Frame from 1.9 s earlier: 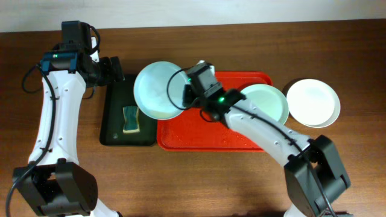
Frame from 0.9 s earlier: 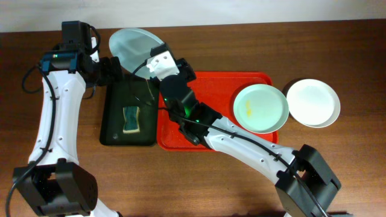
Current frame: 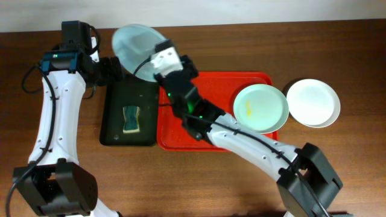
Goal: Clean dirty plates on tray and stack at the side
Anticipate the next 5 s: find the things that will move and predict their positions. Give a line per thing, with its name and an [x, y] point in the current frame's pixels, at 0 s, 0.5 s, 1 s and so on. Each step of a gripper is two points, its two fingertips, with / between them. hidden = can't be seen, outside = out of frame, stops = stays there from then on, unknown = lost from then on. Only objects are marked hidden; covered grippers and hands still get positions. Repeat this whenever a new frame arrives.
light blue plate: [140, 52] [197, 65] [269, 79] [319, 96] [316, 104] stops
light green plate: [261, 108] [261, 108] [261, 108] [261, 108] [261, 108] [261, 108] [261, 108] [261, 108] [262, 109] [243, 114] [220, 118]
robot's right gripper: [171, 46]/[171, 46] [216, 73]/[216, 73] [299, 91]/[299, 91] [346, 125]/[346, 125] [341, 121]/[341, 121] [332, 116]/[346, 132] [289, 108]/[304, 112] [288, 108]/[301, 110] [288, 113]/[292, 113] [283, 114]/[283, 114] [246, 120]/[246, 120]

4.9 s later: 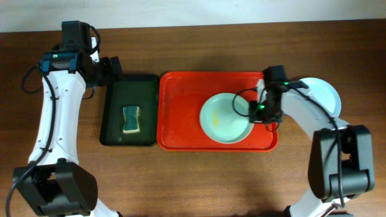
light green plate: [227, 118] [209, 117] [208, 116] [210, 111] [211, 107] [211, 107] [209, 107] [207, 108] stops
robot's left gripper: [88, 82]/[119, 73] [88, 82]/[119, 73] [88, 82]/[119, 73] [88, 82]/[119, 73] [88, 82]/[119, 73] [88, 82]/[119, 73] [88, 82]/[119, 73] [88, 82]/[119, 73] [88, 82]/[119, 73] [94, 90]/[122, 82] [128, 124]/[138, 122]
robot's right gripper: [255, 120]/[255, 120] [231, 111]/[239, 112] [234, 115]/[236, 115] [234, 114]/[234, 114] [231, 111]/[241, 114] [233, 106]/[240, 107] [236, 107]/[239, 107] [237, 108]/[237, 108] [232, 115]/[232, 115] stops

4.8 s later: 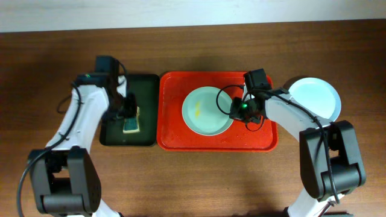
light green plate: [208, 111] [208, 111] [208, 111] [208, 111] [208, 111] [208, 111] [210, 111] [203, 116] [202, 118] [201, 120] [204, 121]
green and yellow sponge: [131, 119] [131, 119] [131, 119] [131, 120] [131, 120] [131, 121] [122, 95] [124, 104] [129, 104] [134, 104] [131, 99]
robot's left gripper: [122, 114]/[133, 112] [127, 118]/[137, 117] [125, 117]/[133, 115] [126, 120]/[134, 119] [127, 122]/[135, 121] [132, 122]/[132, 122] [119, 96]/[119, 96] [123, 103]/[123, 103] [123, 103]/[123, 103] [132, 103]/[132, 103] [132, 97]/[132, 97]
robot's right gripper: [234, 116]/[234, 116] [234, 116]/[234, 116] [234, 116]/[234, 116] [234, 116]/[234, 116] [234, 116]/[234, 116] [232, 115]/[238, 117] [235, 116]/[235, 116] [228, 121]/[228, 121] [228, 121]/[228, 121] [227, 124]/[227, 124] [229, 124]/[229, 124]

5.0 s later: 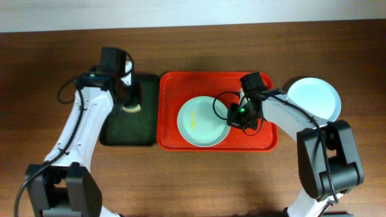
green and yellow sponge: [131, 99] [162, 103] [179, 106] [185, 110] [188, 112] [193, 108] [193, 112] [191, 117] [190, 115] [190, 113] [195, 114]
robot's left gripper: [132, 97]/[132, 97] [165, 100]/[165, 100] [184, 108]/[184, 108] [188, 109]/[188, 109] [189, 115]/[189, 115] [203, 115]/[203, 115] [195, 109]/[195, 109] [190, 122]/[190, 122] [203, 121]/[203, 121] [193, 106]/[193, 106] [192, 115]/[192, 115]

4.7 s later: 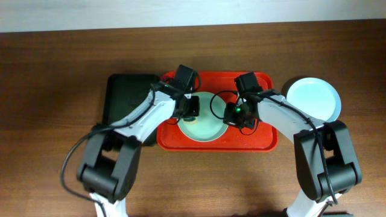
light green plate: [203, 117] [202, 117] [201, 118] [200, 118] [200, 118] [200, 118] [200, 118] [200, 115] [203, 107] [171, 93] [150, 87]
green and yellow sponge: [190, 112] [198, 116] [206, 120] [167, 108] [134, 101] [128, 108] stops
robot's left gripper: [191, 111]/[191, 111] [195, 115]/[195, 115] [211, 121]/[211, 121] [182, 103]/[182, 103] [132, 99]/[132, 99] [125, 110]/[133, 109] [87, 79]/[117, 69] [75, 79]/[105, 67] stops
robot's right gripper: [227, 123]/[228, 123] [227, 123]/[227, 123] [225, 123]/[225, 123] [217, 121]/[228, 125] [222, 121]/[229, 123] [223, 121]/[230, 123] [222, 120]/[231, 123] [224, 122]/[224, 122] [226, 113]/[227, 113] [195, 93]/[195, 93] [175, 90]/[175, 90]

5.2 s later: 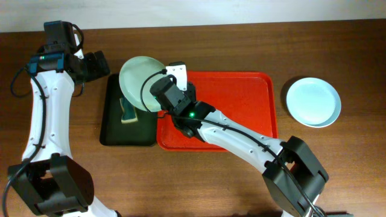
light green plate: [146, 84] [131, 69] [126, 59] [140, 63] [157, 69] [201, 67] [277, 81] [302, 94] [313, 105] stops
robot's right gripper: [173, 82]/[173, 82] [159, 65]/[159, 65] [151, 54]/[151, 54] [151, 54]/[151, 54] [186, 67]/[186, 67] [214, 73]/[214, 73] [302, 99]/[302, 99] [329, 120]/[329, 121] [333, 122]/[338, 129] [324, 118]/[328, 121] [310, 129]/[310, 130]

